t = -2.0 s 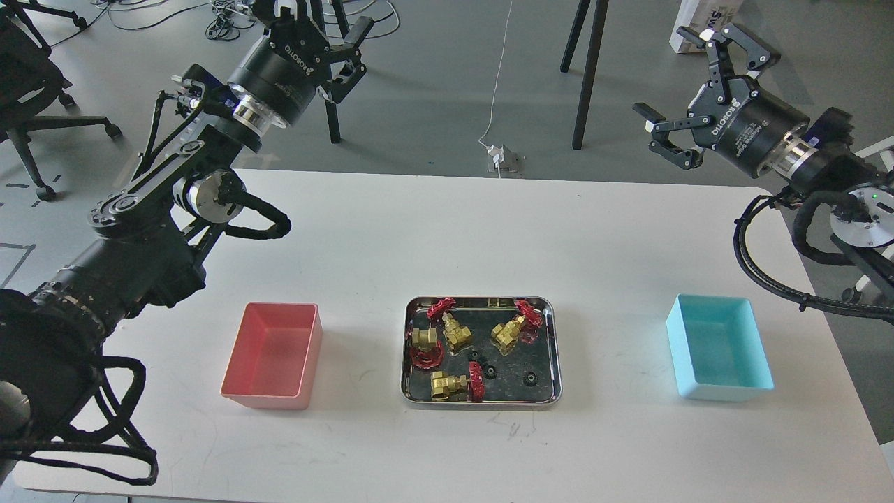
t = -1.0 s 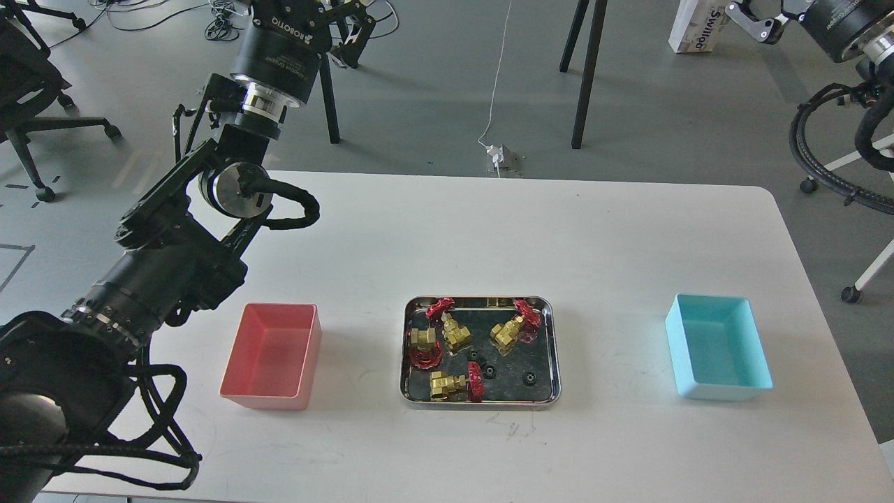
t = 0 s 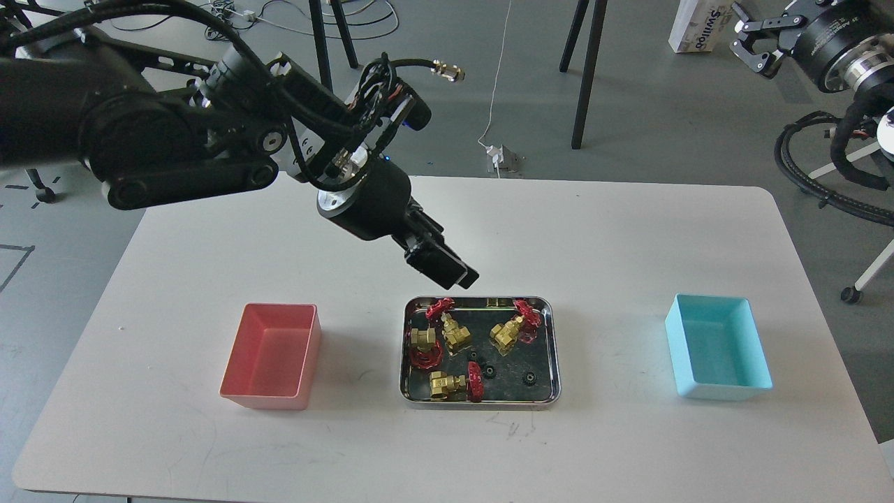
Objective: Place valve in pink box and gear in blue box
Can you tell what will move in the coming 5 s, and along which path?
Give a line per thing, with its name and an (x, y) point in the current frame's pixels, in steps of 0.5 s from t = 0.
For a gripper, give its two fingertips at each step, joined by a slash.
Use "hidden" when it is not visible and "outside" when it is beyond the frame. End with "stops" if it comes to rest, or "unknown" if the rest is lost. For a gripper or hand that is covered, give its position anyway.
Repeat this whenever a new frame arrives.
brass valve with red handwheel: (425, 348) (425, 348) (425, 348) (425, 348) (425, 348) (425, 351) (426, 351) (428, 349) (430, 345) (422, 339) (413, 317)
robot's left gripper: (479, 264)/(442, 225) (400, 348)/(372, 308) (419, 353)/(390, 317) (428, 347)/(399, 312) (436, 349)/(415, 323) (439, 344)/(424, 325) (439, 341)/(428, 327) (439, 335)/(431, 325) (438, 330)/(431, 321) (429, 326)/(422, 317) (431, 308)/(424, 299)
robot's right gripper: outside outside/(704, 1) outside outside/(695, 7) outside/(695, 16) outside/(698, 20) outside/(698, 21) outside/(697, 29) outside/(698, 31) outside/(698, 32) outside/(700, 21)

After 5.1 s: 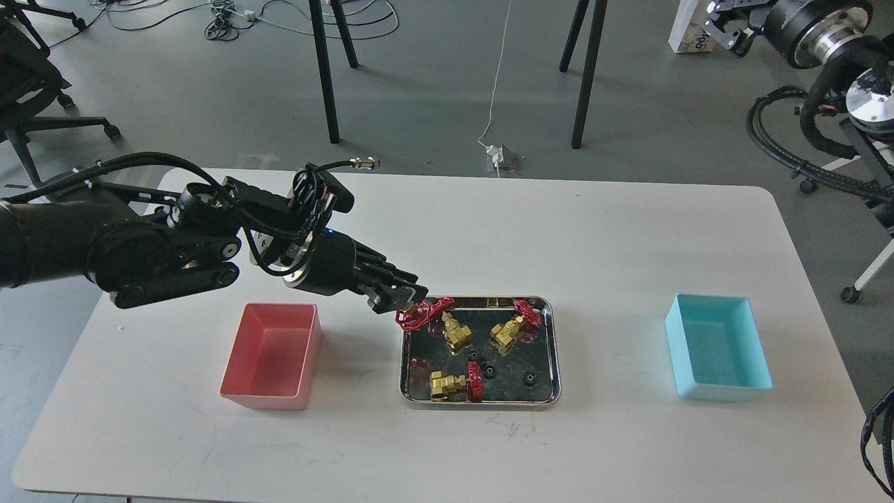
brass valve with red handwheel: (412, 313) (316, 302) (277, 331) (273, 344) (278, 352) stops
robot's left gripper: (422, 297)/(414, 289) (323, 272)/(315, 263) (279, 306)/(270, 298) (274, 322)/(266, 315) (282, 334)/(270, 324) (307, 305)/(278, 286) (387, 22)/(400, 80) (424, 34)/(459, 97) (425, 46)/(461, 108) (419, 61)/(455, 121) (418, 69)/(453, 128)
robot's right gripper: outside outside outside outside outside/(694, 3) outside/(672, 40) (533, 173)/(579, 187) (526, 330)/(551, 301) (518, 367)/(539, 338) (512, 379)/(530, 354) (516, 380)/(534, 357)

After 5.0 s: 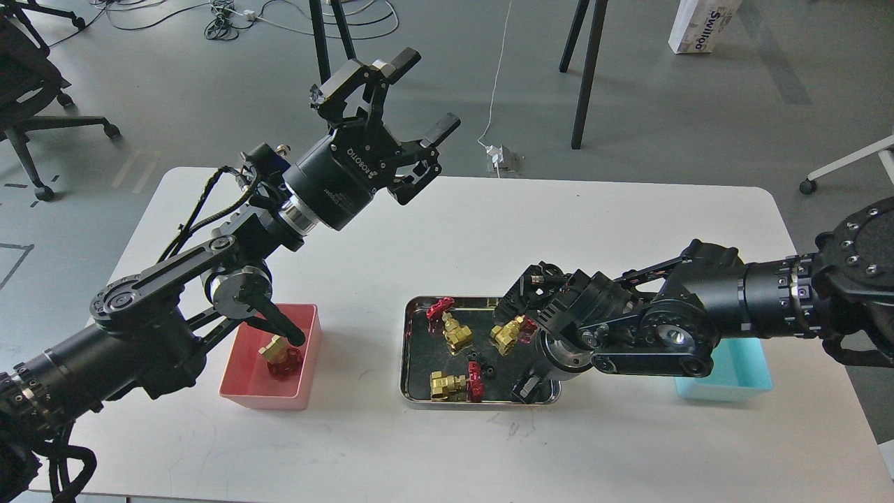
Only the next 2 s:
small black gear: hidden hidden (514, 386) (628, 266) (760, 343)
robot's right gripper: (516, 380)/(534, 357) (520, 381)/(531, 367) (517, 373)/(524, 364) (614, 255)/(624, 249) (760, 335)/(776, 331)

